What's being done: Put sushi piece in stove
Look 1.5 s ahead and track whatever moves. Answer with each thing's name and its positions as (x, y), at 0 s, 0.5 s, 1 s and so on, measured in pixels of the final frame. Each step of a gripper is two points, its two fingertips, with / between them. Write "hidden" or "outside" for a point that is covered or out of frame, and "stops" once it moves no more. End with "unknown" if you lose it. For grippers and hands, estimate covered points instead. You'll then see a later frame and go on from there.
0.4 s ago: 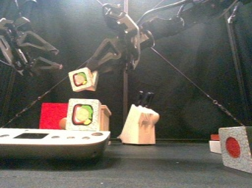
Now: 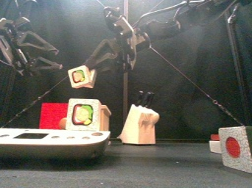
toy sushi roll piece: (81, 77) (75, 91) (71, 99) hidden
right gripper: (83, 69)/(89, 74) (78, 82)/(84, 87) (74, 91)/(80, 96) (71, 99)/(77, 103)

